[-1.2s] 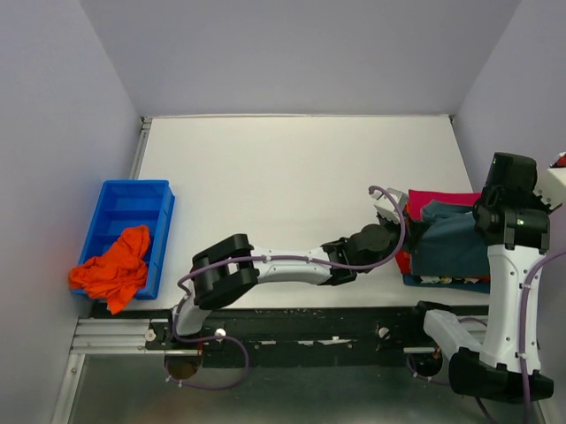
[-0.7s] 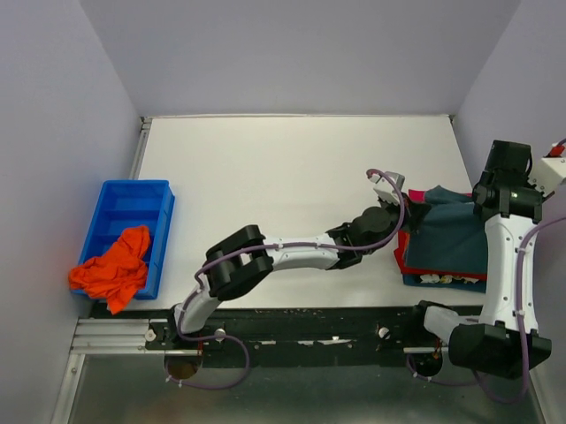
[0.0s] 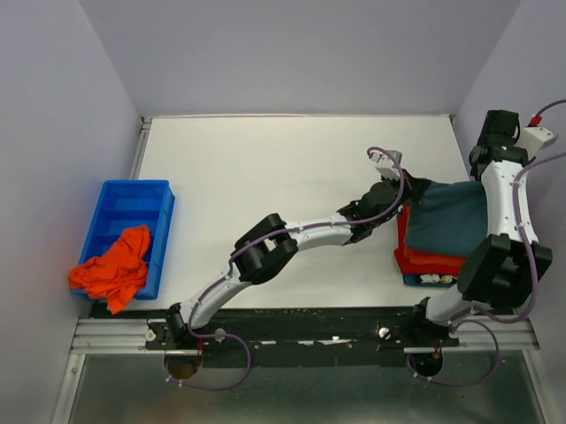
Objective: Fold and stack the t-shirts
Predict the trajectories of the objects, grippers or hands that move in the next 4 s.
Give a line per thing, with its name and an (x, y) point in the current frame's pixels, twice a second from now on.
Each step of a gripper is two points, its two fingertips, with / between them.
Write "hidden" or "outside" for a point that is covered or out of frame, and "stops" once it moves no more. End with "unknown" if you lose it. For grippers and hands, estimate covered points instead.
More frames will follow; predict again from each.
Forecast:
robot's left gripper: (428, 180)/(428, 180) (407, 191)/(429, 191) (407, 165)/(418, 167) (435, 196)/(435, 196) (424, 206)/(424, 206) (432, 207)/(432, 207) (422, 235)/(422, 235) (372, 211)/(372, 211) (261, 195)/(286, 193)
robot's right gripper: (508, 184)/(508, 184) (489, 180)/(507, 194) (499, 207)/(499, 207) (489, 258)/(489, 258) (502, 251)/(502, 251) (499, 214)/(499, 214) (489, 217)/(489, 217) (440, 169)/(442, 171) (334, 186)/(359, 190)

